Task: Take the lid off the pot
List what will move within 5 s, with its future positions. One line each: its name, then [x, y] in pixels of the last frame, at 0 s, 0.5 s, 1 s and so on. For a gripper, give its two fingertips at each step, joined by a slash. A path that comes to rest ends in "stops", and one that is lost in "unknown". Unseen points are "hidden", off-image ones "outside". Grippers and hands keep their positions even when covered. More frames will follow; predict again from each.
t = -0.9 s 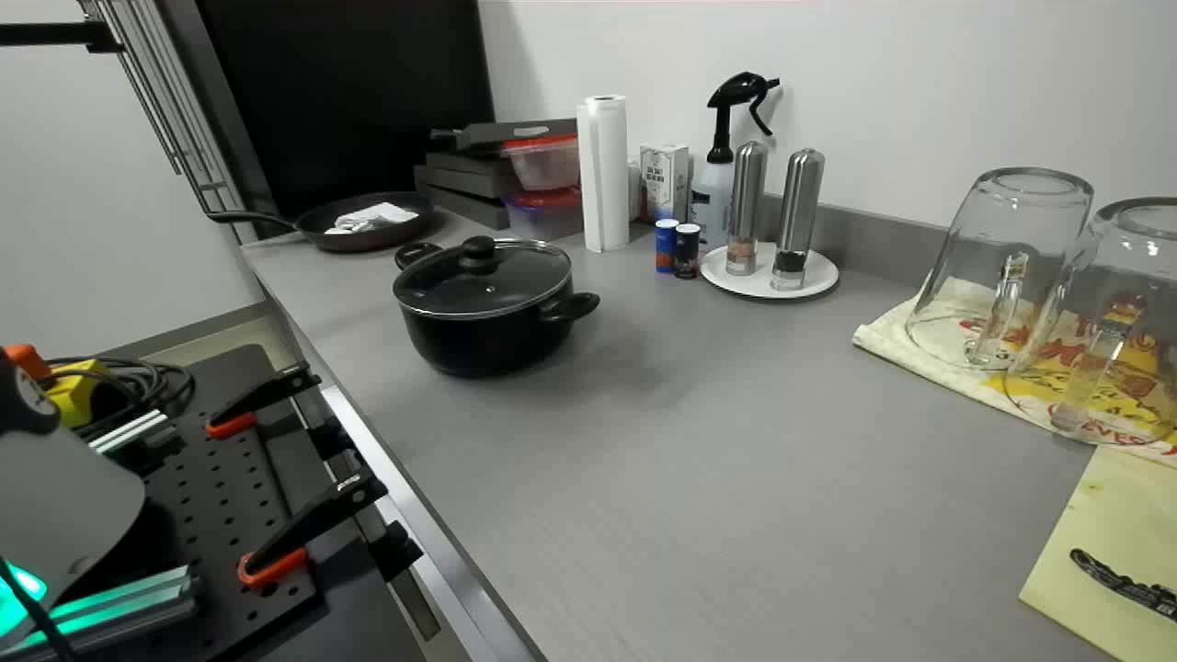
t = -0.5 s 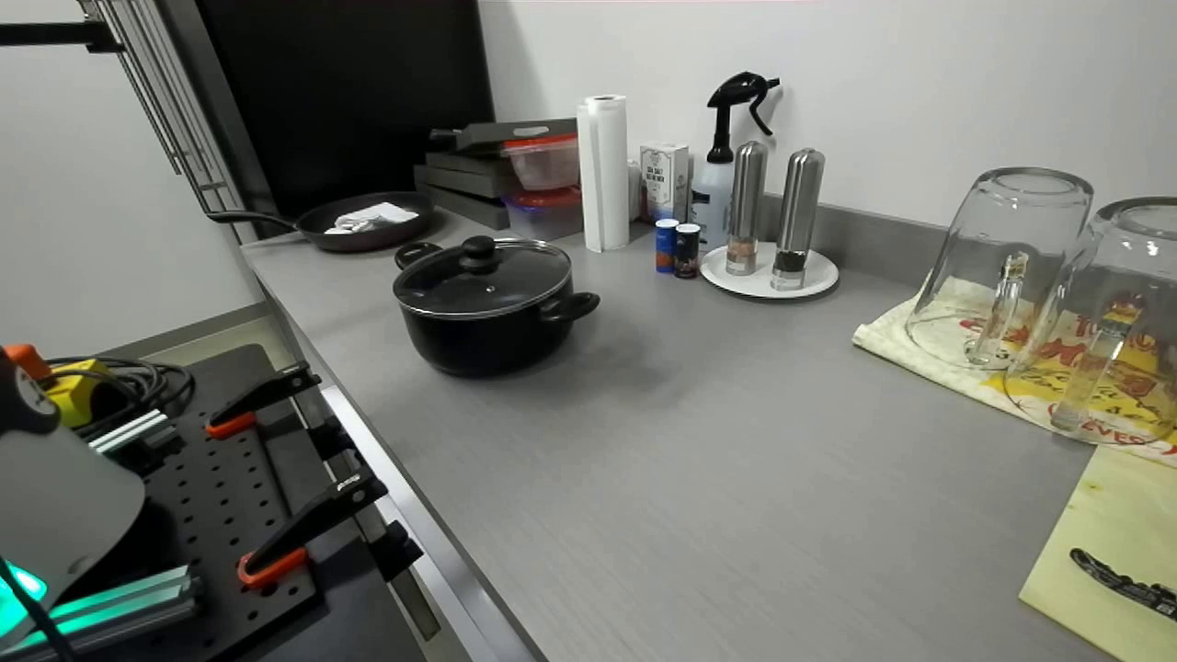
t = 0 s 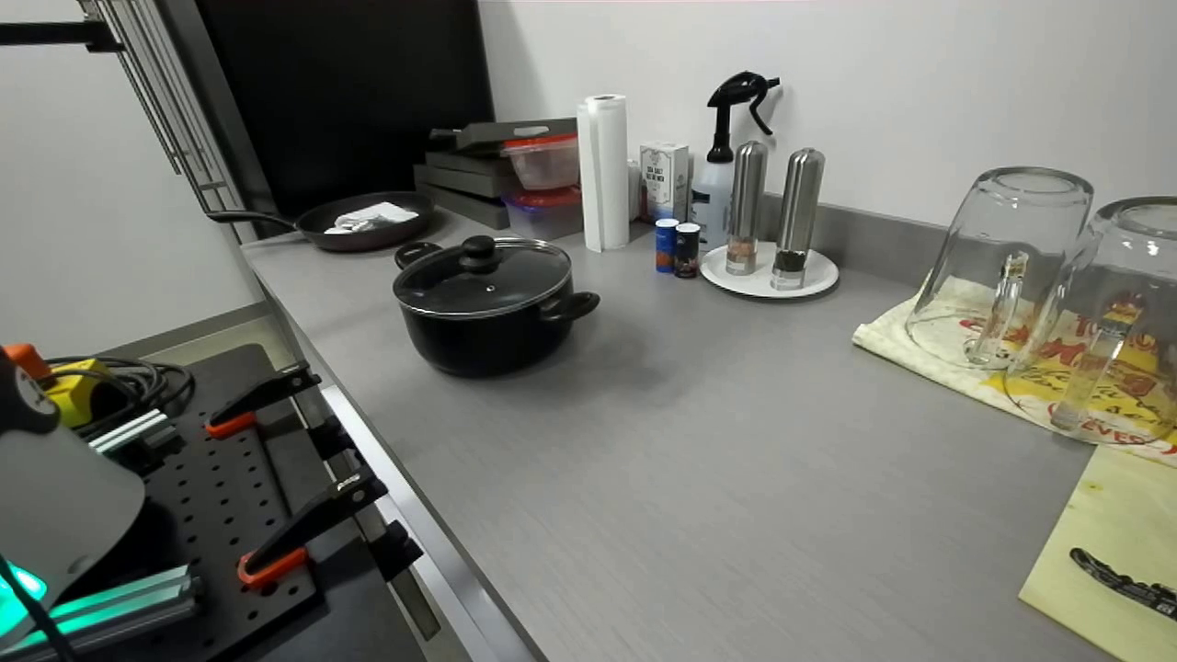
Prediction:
glass pot lid with black knob: [482, 276] [482, 276] [482, 276] [482, 276] [482, 276] [482, 276] [482, 276] [485, 266] [494, 235] [529, 220] [577, 249]
black robot gripper: outside [320, 28]/[390, 24] [391, 114]/[457, 111] [427, 172]/[490, 169] [447, 203]/[503, 201] [452, 220]/[500, 218] [458, 237]/[497, 235] [465, 239]/[497, 237] [476, 210]/[505, 207] [511, 192]/[540, 188] [557, 217]/[587, 214]

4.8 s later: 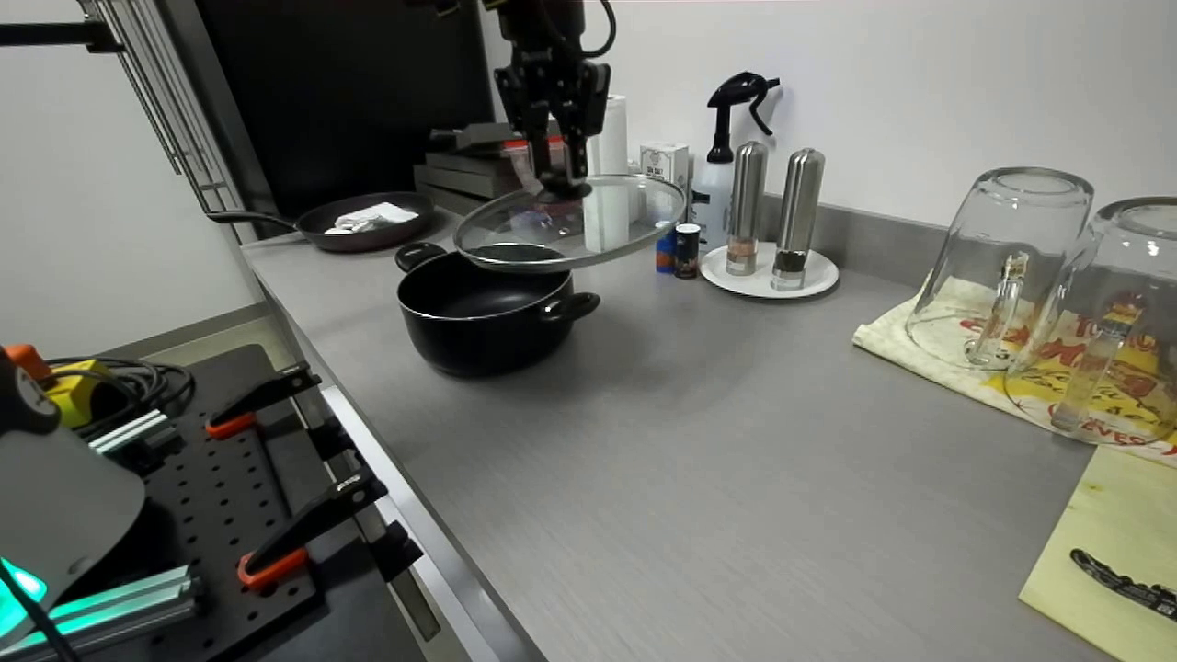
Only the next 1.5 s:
glass pot lid with black knob: [568, 221] [589, 291] [610, 362] [629, 428]
black robot gripper: [548, 189]/[579, 184] [571, 258]/[597, 258] [594, 327]/[616, 333] [616, 392]/[633, 403]

